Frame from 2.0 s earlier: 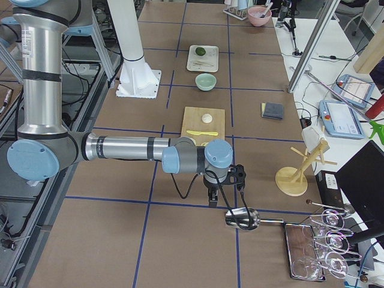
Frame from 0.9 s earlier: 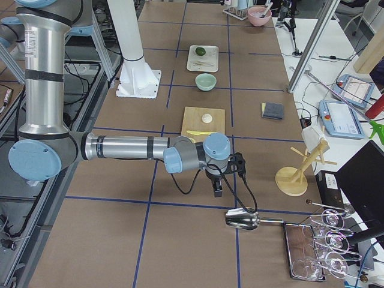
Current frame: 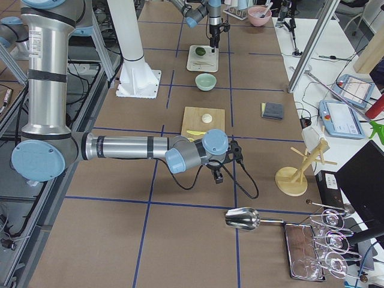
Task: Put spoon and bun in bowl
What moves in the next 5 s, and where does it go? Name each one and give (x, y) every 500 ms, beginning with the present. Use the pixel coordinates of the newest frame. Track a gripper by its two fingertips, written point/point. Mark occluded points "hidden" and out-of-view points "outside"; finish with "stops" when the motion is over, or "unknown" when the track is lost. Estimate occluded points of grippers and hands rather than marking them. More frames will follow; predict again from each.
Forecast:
white spoon: (203, 64) (203, 64) (203, 64) (203, 64) (203, 63) (204, 63) (207, 65) (209, 72) (210, 81) hidden hidden
robot's left gripper: (216, 49)/(212, 53) (212, 57)/(209, 62) (210, 61)/(207, 65) (209, 62)/(207, 65) (208, 63)/(208, 65) (208, 63)/(208, 63) (211, 64)/(211, 64) (216, 73)/(216, 73) (216, 75)/(215, 77) (223, 64)/(222, 67) (227, 48)/(224, 52)
robot's right gripper: (210, 159)/(217, 178) (210, 160)/(216, 178) (210, 161)/(216, 179) (210, 161)/(216, 180) (211, 161)/(216, 180) (211, 161)/(216, 179) (212, 157)/(217, 175) (213, 148)/(218, 166) (214, 145)/(219, 163) (222, 118)/(223, 134) (213, 100)/(212, 113)

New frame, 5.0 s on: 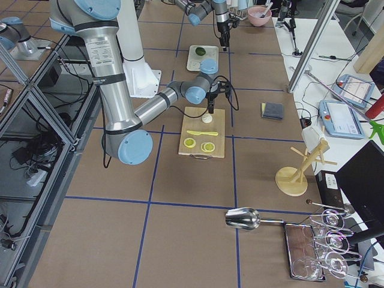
round white bun: (207, 118) (207, 118) (207, 118) (208, 117) (210, 105) (210, 96) (207, 90) (204, 84) (202, 81) stops
robot's left gripper: (227, 48)/(224, 52) (227, 47)/(224, 51) (226, 47)/(224, 51) (226, 47)/(224, 51) (227, 46)/(224, 50) (223, 38)/(220, 42) (223, 36)/(219, 41) (223, 36)/(220, 41) (224, 31)/(220, 36) (227, 12)/(222, 16) outside
robot's right gripper: (211, 101)/(211, 113) (204, 110)/(204, 120) (205, 112)/(205, 122) (208, 115)/(207, 122) (210, 111)/(210, 114) (207, 87)/(207, 90) (205, 74)/(204, 78) (207, 75)/(206, 81) (210, 80)/(207, 92) (217, 113)/(217, 126) (221, 142)/(224, 158)

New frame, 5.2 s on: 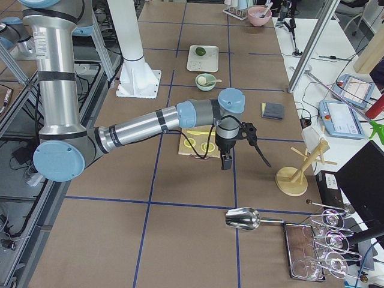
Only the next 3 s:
robot's left gripper: outside outside outside outside outside/(216, 2) stops
robot's right gripper: (220, 150)/(223, 167) (209, 165)/(210, 185) (207, 171)/(210, 191) (207, 174)/(209, 195) (210, 174)/(213, 194) (211, 173)/(215, 193) (217, 167)/(221, 187)

